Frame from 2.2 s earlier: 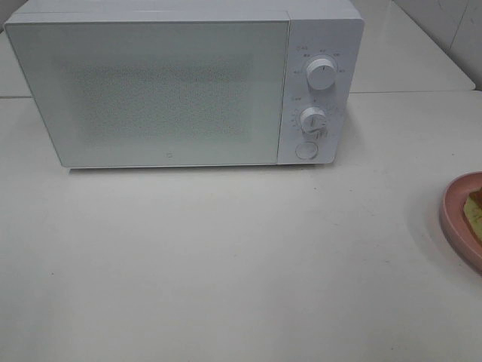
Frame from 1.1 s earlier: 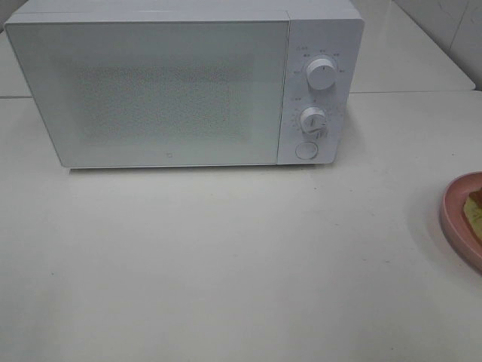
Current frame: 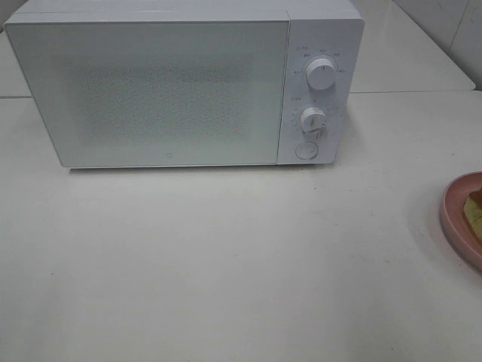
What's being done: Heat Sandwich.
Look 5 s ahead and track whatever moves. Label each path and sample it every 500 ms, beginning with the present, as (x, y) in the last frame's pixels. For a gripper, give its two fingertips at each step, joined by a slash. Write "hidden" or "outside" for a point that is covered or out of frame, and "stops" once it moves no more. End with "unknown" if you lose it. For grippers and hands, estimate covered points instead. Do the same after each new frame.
black robot gripper: outside outside (477, 90)/(480, 89) (456, 91)/(462, 89) (425, 103)/(432, 100) (387, 134)/(394, 131) (354, 161)/(361, 158) (328, 168)/(335, 166) (330, 162)/(334, 159) (338, 180)/(340, 175) (335, 200)/(336, 194)

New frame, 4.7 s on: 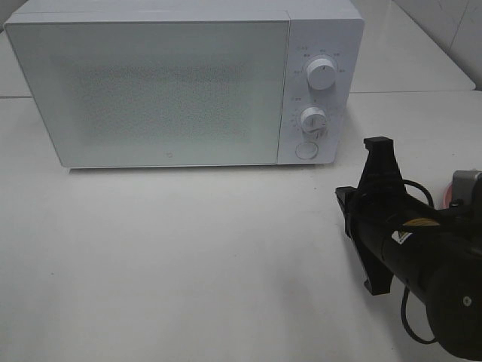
white microwave door: (157, 94) (157, 94) (157, 94) (157, 94) (157, 94) (157, 94) (157, 94) (156, 99) (122, 144) (82, 175) (74, 180)
black robot gripper: (338, 195)/(340, 189) (333, 203)/(334, 198) (314, 173)/(316, 168) (307, 164)/(308, 159) (303, 156)/(303, 151) (305, 152)/(306, 147) (304, 152)/(305, 147) (304, 152)/(304, 148) (304, 152)/(304, 148) (304, 152)/(304, 148) (301, 156)/(302, 152)

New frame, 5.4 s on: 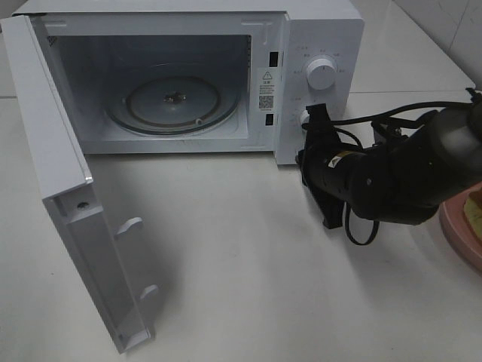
black robot gripper: (299, 161)/(299, 155) (310, 187)/(308, 182) (305, 212)/(316, 202) (328, 229)/(351, 209) (351, 246)/(386, 215) (375, 259)/(419, 219) (402, 250)/(441, 216) (430, 242)/(464, 212) (435, 247)/(468, 218) (430, 251)/(465, 222) (435, 250)/(462, 226)

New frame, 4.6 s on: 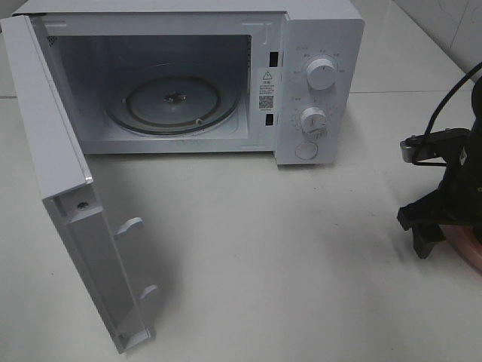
pink plate: (480, 225) (480, 226) (480, 227) (480, 229) (480, 228) (480, 224) (480, 216) (480, 210) (480, 211) (478, 216) (444, 217)
sandwich: (480, 213) hidden hidden (480, 218) (480, 217) (480, 216) hidden hidden hidden hidden (445, 203)
black robot gripper: (429, 252)/(465, 222) (436, 249)/(461, 227) (443, 247)/(458, 231) (448, 244)/(455, 233) (448, 244)/(456, 233) (450, 243)/(457, 232) (452, 239)/(459, 228) (453, 237)/(459, 225) (459, 245)/(464, 233) (446, 253)/(451, 241) (420, 261)/(424, 249)

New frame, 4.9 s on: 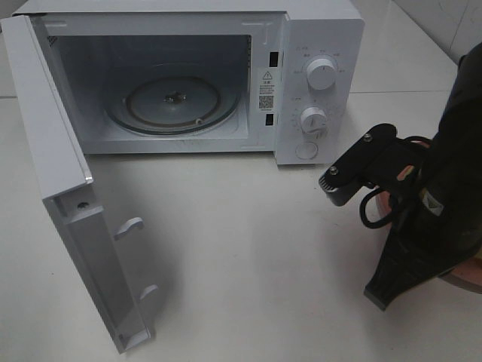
pink plate: (453, 216) (408, 219) (363, 222) (327, 215) (308, 206) (284, 211) (267, 209) (262, 195) (240, 177) (209, 156) (191, 144)
sandwich: (454, 203) (409, 204) (363, 206) (325, 201) (304, 192) (276, 196) (257, 195) (254, 182) (233, 164) (202, 144) (186, 134)
black robot gripper: (426, 259)/(430, 247) (398, 267)/(401, 255) (370, 275)/(372, 262) (348, 268)/(350, 255) (339, 256)/(341, 244) (327, 254)/(329, 242) (316, 247)/(318, 235) (311, 231)/(313, 220) (286, 210)/(287, 200) (249, 187)/(251, 177) (226, 173)/(227, 164)

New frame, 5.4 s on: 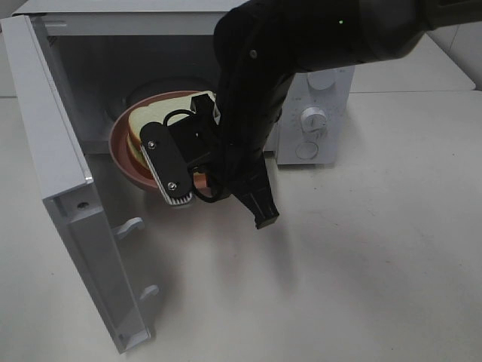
pink plate: (181, 142) (175, 124) (170, 109) (172, 103) (174, 98) (172, 101) stops
sandwich: (177, 131) (172, 113) (168, 98) (170, 93) (172, 89) (171, 92) (170, 95) stops
black robot gripper: (210, 170)/(212, 161) (197, 151)/(198, 143) (183, 134)/(184, 126) (182, 128)/(183, 120) (185, 125)/(186, 116) (185, 128)/(186, 115) (184, 134)/(185, 111) (179, 132)/(183, 100) (179, 130)/(186, 95) (197, 142)/(204, 106) (212, 154)/(220, 117)

